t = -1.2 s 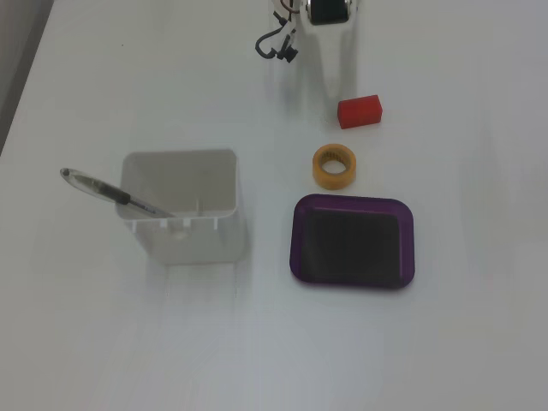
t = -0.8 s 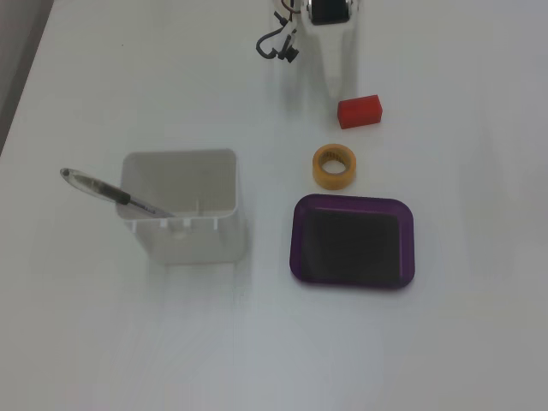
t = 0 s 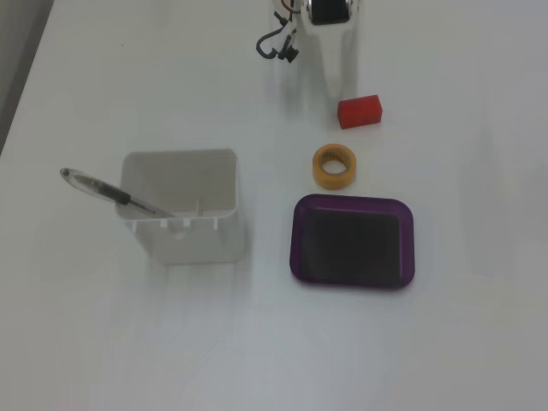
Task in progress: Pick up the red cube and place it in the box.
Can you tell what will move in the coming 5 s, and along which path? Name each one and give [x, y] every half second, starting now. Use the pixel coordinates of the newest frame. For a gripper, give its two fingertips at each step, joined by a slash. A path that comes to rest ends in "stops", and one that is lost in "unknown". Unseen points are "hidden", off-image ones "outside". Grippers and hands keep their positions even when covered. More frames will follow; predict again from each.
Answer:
red block: [360, 112] [360, 112] [360, 112] [360, 112] [360, 113] [359, 111] [361, 109] [373, 110] [375, 199] [378, 235] [377, 239]
gripper: [330, 101]/[330, 101] [332, 91]/[332, 91] [303, 83]/[301, 87] [345, 79]/[355, 101] [344, 86]/[352, 111] [355, 101]/[363, 122] [359, 100]/[361, 105] [379, 110]/[381, 113] [379, 198]/[380, 203] [382, 228]/[383, 234] [380, 224]/[383, 246]

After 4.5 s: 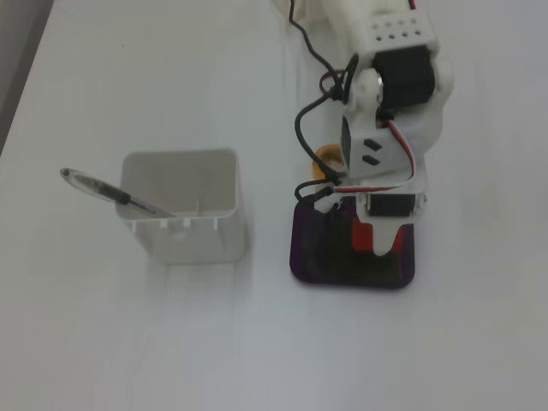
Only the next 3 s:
gripper: [382, 228]/[383, 234] [380, 224]/[383, 246] [383, 182]/[389, 209] [366, 57]/[373, 76] [352, 68]/[357, 78] [324, 83]/[323, 89] [319, 99]/[318, 105]

